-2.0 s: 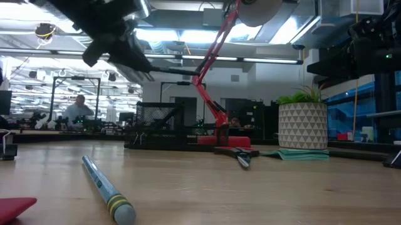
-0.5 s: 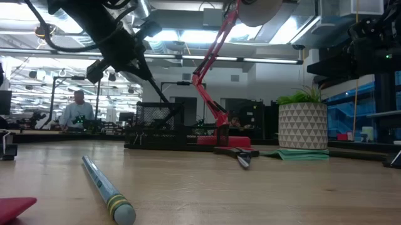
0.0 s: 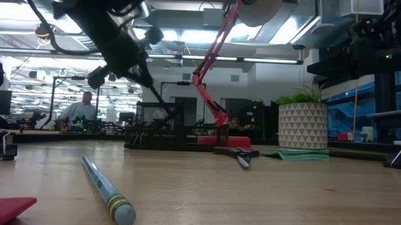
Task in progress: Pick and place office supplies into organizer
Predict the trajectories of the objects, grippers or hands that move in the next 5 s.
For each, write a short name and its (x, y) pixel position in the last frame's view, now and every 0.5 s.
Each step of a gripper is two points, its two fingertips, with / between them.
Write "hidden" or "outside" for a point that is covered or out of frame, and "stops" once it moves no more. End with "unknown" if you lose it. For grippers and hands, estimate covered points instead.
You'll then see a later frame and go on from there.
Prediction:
black pen: (160, 101) (159, 105) (158, 110) (157, 114) (157, 116) (156, 118) stops
black binder clip: (7, 149) (7, 149) (7, 149) (7, 149) (7, 149) (7, 149) (7, 149) (7, 149) (7, 149) (6, 149) (4, 133)
robot's left gripper: (151, 83)/(148, 86) (154, 101)/(151, 102) (159, 99)/(154, 102) (160, 95)/(151, 101) (157, 82)/(150, 89) (146, 64)/(146, 64) (81, 88)/(82, 80) (32, 117)/(34, 110) (6, 141)/(5, 136) (3, 144)/(1, 142) outside

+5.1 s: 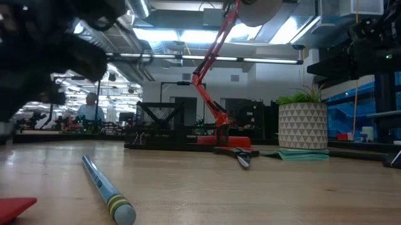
black binder clip: (3, 129) (111, 113) (123, 119) (136, 125) (146, 130) (144, 131) (140, 136) stops
robot's left gripper: (2, 121)/(1, 121) (108, 107)/(108, 107) (154, 106)/(154, 106) (148, 114)/(148, 114) (144, 120)/(144, 120) (142, 122)/(142, 122) (140, 125)/(140, 125) (140, 125)/(140, 125) (150, 115)/(150, 117) (167, 90)/(163, 93) (159, 67)/(147, 64)

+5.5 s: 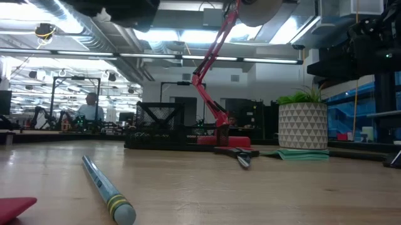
blue pencil: (105, 187) (105, 187) (105, 187) (105, 187) (135, 181) (137, 172) (159, 161) (170, 158) (166, 158) (154, 159) (147, 160)
robot's left gripper: (153, 16)/(134, 6) (126, 16)/(101, 7) (120, 108)/(92, 110) (114, 163)/(84, 168) (96, 181)/(86, 182) (98, 185)/(97, 185) (134, 175)/(134, 175) (144, 172)/(144, 172) (134, 176)/(133, 176) (120, 180)/(120, 180) (112, 182)/(112, 182)
robot's right gripper: (304, 75)/(304, 77) (304, 75)/(304, 77) (304, 74)/(304, 77) (304, 74)/(304, 77) (304, 74)/(304, 77) (304, 74)/(304, 77) (304, 72)/(304, 77) (303, 73)/(302, 79) (297, 66)/(294, 71) (267, 61)/(264, 64) (217, 75)/(214, 77)

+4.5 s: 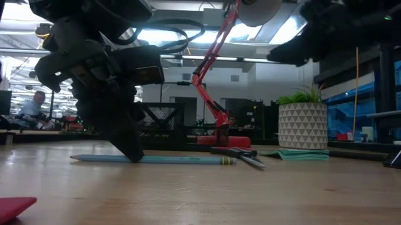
blue pencil: (154, 159) (147, 160) (147, 161) (146, 161) (134, 162) (134, 162) (134, 162) (134, 162) (132, 162) (123, 160) (117, 159)
robot's left gripper: (120, 180)/(120, 180) (112, 182)/(112, 182) (113, 182)/(112, 182) (110, 182)/(109, 182) (92, 186)/(92, 187) (91, 187)/(91, 187) (91, 187)/(91, 187) (94, 186)/(94, 186) (96, 180)/(95, 180) (77, 171)/(76, 172) (79, 171)/(78, 172)
robot's right gripper: (267, 61)/(264, 64) (217, 75)/(214, 77) (207, 110)/(204, 110) (167, 127)/(168, 126) (178, 132)/(181, 130) (172, 157)/(177, 153) (173, 163)/(178, 159) (164, 187)/(171, 180) (167, 196)/(173, 187) (169, 197)/(173, 191) (169, 195)/(172, 190)

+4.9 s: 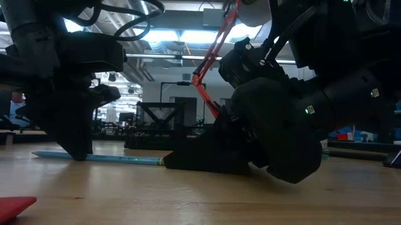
blue pencil: (117, 159) (118, 159) (117, 159) (117, 159) (117, 159) (116, 158) (113, 158) (111, 158) (114, 146) (127, 115) (153, 83)
robot's left gripper: (78, 171)/(77, 172) (81, 171)/(78, 172) (84, 170)/(80, 172) (86, 170)/(81, 172) (90, 169)/(84, 171) (97, 167)/(91, 169) (106, 160)/(95, 165) (114, 127)/(101, 130) (101, 75)/(91, 74) (85, 96)/(78, 93) (82, 104)/(75, 101)
robot's right gripper: (169, 195)/(172, 190) (166, 192)/(170, 188) (165, 191)/(169, 187) (162, 187)/(166, 184) (163, 189)/(167, 186) (163, 188)/(167, 185) (165, 189)/(166, 188) (165, 189)/(166, 188) (166, 167)/(166, 166) (172, 118)/(172, 118) (196, 75)/(196, 74)

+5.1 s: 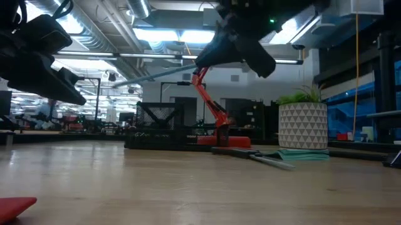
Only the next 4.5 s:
blue pencil: (160, 75) (172, 75) (182, 85) (179, 101) (174, 105) (173, 112) stops
robot's left gripper: (84, 103)/(78, 101) (93, 100)/(89, 99) (95, 98)/(92, 97) stops
robot's right gripper: (196, 72)/(195, 71) (200, 64)/(199, 63) (208, 73)/(207, 73) (205, 83)/(205, 83) (197, 91)/(196, 90) (195, 95)/(193, 94) (192, 99)/(190, 98) (191, 99)/(189, 96) (190, 89)/(186, 81) (201, 79)/(200, 74)

